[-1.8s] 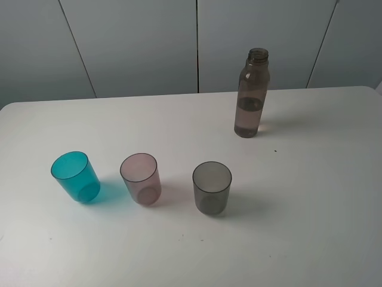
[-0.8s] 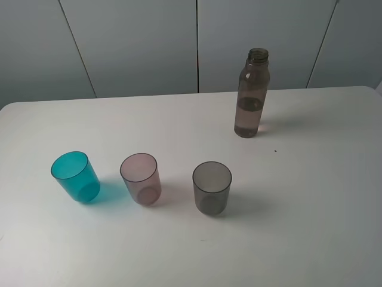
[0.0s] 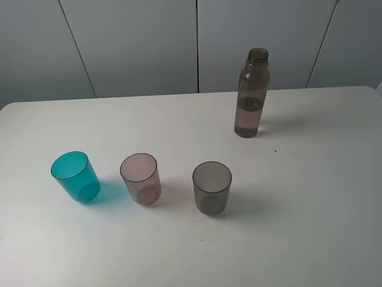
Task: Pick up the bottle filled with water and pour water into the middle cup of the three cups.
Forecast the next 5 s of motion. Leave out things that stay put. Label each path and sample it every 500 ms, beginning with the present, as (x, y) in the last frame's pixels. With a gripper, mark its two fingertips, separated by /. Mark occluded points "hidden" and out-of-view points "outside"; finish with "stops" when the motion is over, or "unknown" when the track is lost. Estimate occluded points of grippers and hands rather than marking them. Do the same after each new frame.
black robot gripper: outside outside outside outside (241, 100)/(244, 96) (235, 110)/(238, 107) (228, 122)/(231, 119) (231, 116)/(236, 113) (232, 113)/(243, 110) (234, 107)/(256, 103) (231, 105)/(262, 98)

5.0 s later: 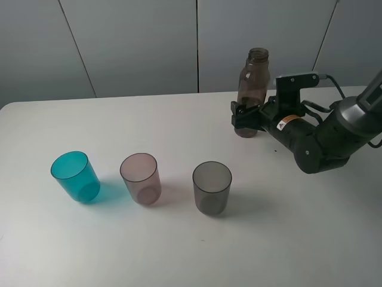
smoky brown translucent bottle: (252, 94) (252, 94) (252, 94) (252, 94) (250, 94) (244, 90) (223, 81) (179, 70) (165, 75) (164, 97) (168, 103)
black robot gripper: (232, 105)/(263, 99) (227, 103)/(260, 96) (223, 101)/(258, 94) (225, 99)/(258, 93) (228, 98)/(257, 93) (224, 95)/(251, 90) (202, 90)/(228, 79) (160, 85)/(185, 67) (149, 92)/(170, 69) (154, 109)/(164, 82) (161, 114)/(160, 84)

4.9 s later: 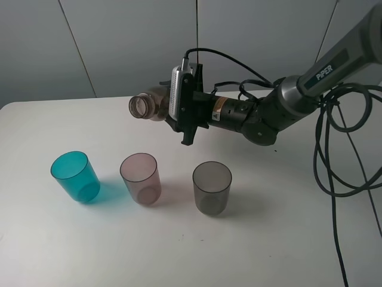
smoky brown translucent bottle: (168, 102) (170, 103) (172, 104) (172, 106) (167, 107) (167, 106) (166, 104) (166, 101) (165, 97) (164, 95) (161, 95)
black robot gripper: (161, 114)/(161, 84) (164, 113)/(160, 85) (168, 113)/(159, 85) (169, 112)/(158, 86) (166, 112)/(153, 88) (166, 110)/(152, 88) (168, 107)/(151, 86) (167, 102)/(149, 83) (167, 97)/(147, 79) (166, 93)/(145, 78) (163, 94)/(143, 76)

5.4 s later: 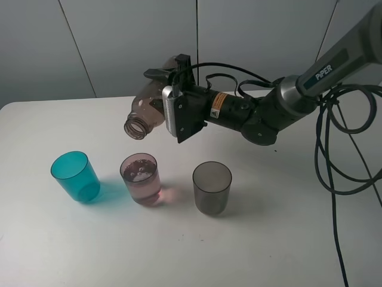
smoky brown translucent bottle: (158, 97) (192, 90) (244, 78) (280, 76) (292, 83) (291, 88) (291, 90) stops
black robot gripper: (158, 100)/(144, 74) (179, 101)/(186, 77) (220, 92)/(245, 78) (255, 86)/(282, 78) (269, 90)/(296, 85) (267, 96)/(297, 91) (264, 101)/(299, 93) (278, 114)/(318, 106) (330, 70)/(347, 66) outside outside

